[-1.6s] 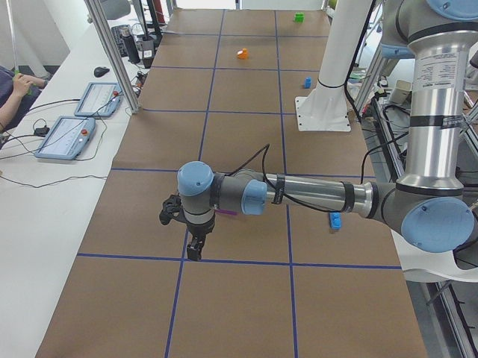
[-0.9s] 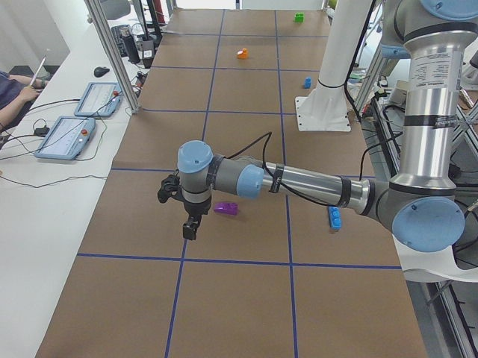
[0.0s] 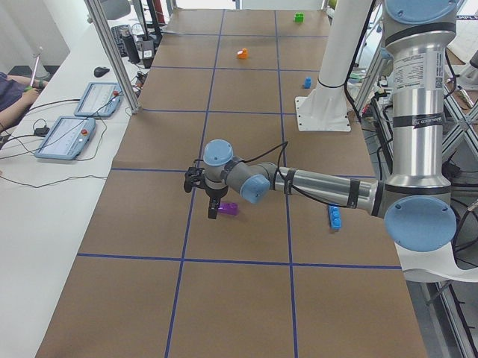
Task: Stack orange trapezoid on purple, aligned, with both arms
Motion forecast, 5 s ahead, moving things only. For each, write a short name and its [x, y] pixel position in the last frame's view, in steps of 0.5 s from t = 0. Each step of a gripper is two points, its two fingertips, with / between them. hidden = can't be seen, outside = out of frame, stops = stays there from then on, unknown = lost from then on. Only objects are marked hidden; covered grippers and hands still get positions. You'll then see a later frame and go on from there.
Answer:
purple trapezoid block: [226, 208] [226, 208] [226, 208] [220, 179] [214, 150] [214, 130] [217, 114] [221, 107] stops
robot's left gripper: [213, 216]/[218, 195] [225, 217]/[228, 198] [232, 215]/[235, 199] [233, 204]/[234, 198] [221, 162]/[223, 156] [222, 118]/[224, 113] [223, 107]/[225, 103] [227, 111]/[229, 107] [227, 113]/[231, 107] [221, 105]/[227, 95] [218, 96]/[224, 85]
robot's right gripper: [235, 3]/outside [235, 3]/outside [235, 3]/outside [233, 2]/outside [233, 2]/outside [233, 2]/outside [233, 3]/outside [234, 3]/outside [234, 3]/outside [234, 8]/[234, 4] [237, 28]/[238, 23]

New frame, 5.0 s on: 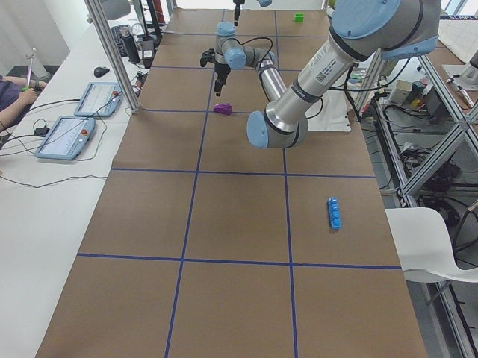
orange trapezoid block: hidden hidden hidden hidden hidden [229, 57] [226, 64] [222, 75] hidden hidden hidden
robot's left gripper: [218, 96]/[224, 85] [219, 93]/[224, 81] [218, 92]/[224, 81] [218, 93]/[224, 82] [218, 93]/[224, 81] [212, 107]/[219, 95] [201, 133]/[210, 120] [197, 143]/[206, 129] stops
robot's right gripper: [237, 28]/[238, 23] [240, 43]/[242, 38] [242, 53]/[244, 47] [243, 58]/[245, 51] [245, 57]/[246, 54] [237, 58]/[238, 55] [227, 67]/[228, 64] [223, 85]/[226, 81] [225, 98]/[228, 95] [226, 103]/[229, 100] [225, 104]/[228, 101]

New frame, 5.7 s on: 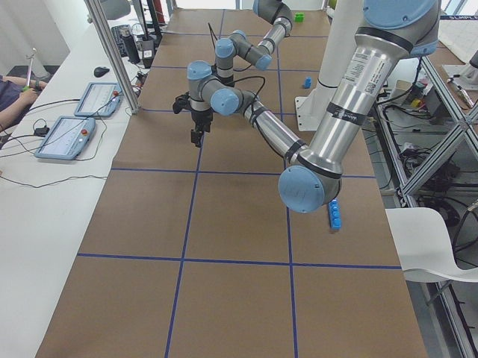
robot's left gripper: [199, 146]/[208, 133] [199, 147]/[207, 133] [198, 147]/[207, 134] [198, 148]/[207, 134] [198, 147]/[207, 133] [198, 157]/[209, 142] [194, 192]/[207, 175] [199, 227]/[211, 205] [208, 251]/[216, 227] [209, 257]/[217, 232] [208, 257]/[217, 232]
robot's right gripper: [225, 106]/[228, 102] [225, 106]/[228, 103] [225, 108]/[227, 104] [224, 108]/[227, 105] [220, 108]/[226, 100] [211, 88]/[218, 81] [211, 54]/[215, 48] [221, 24]/[222, 18] [231, 12]/[232, 6] [235, 7]/[236, 1] [241, 3]/outside

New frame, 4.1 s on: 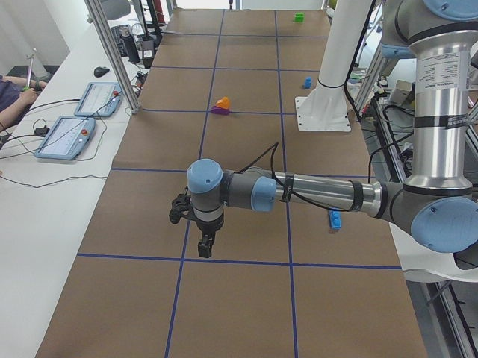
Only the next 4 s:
robot's left gripper: [208, 254]/[217, 229] [209, 257]/[217, 232] [208, 257]/[217, 232] [208, 256]/[216, 231] [212, 260]/[219, 235] [213, 263]/[220, 237] [214, 261]/[220, 235] stops
robot's right gripper: [232, 11]/[233, 4] [237, 5]/outside stops

